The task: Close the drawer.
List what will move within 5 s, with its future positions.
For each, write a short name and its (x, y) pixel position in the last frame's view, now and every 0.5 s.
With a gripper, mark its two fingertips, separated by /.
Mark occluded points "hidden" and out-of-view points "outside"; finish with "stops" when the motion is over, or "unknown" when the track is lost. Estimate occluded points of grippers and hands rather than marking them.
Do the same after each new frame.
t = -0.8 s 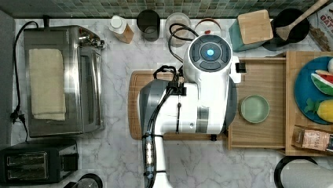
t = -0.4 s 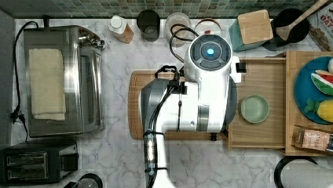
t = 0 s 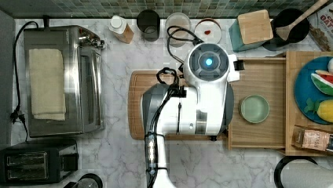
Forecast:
wooden drawer with black handle: (257, 102) (257, 102) (257, 102) (257, 102) (257, 102) (257, 102) (257, 102) (263, 102) (276, 102) (298, 102) (311, 102)
small green bowl: (254, 109) (254, 109) (254, 109) (254, 109) (254, 109) (254, 109) (254, 109) (260, 108) (273, 109) hidden hidden
gripper: (199, 82)/(195, 80) (192, 94)/(188, 93) (181, 94)/(176, 94) (176, 97)/(172, 97) (180, 96)/(176, 96) (185, 103)/(181, 103) (198, 105)/(194, 105) (216, 103)/(211, 103) (230, 103)/(226, 103) (254, 103)/(250, 103) (261, 102)/(256, 102)

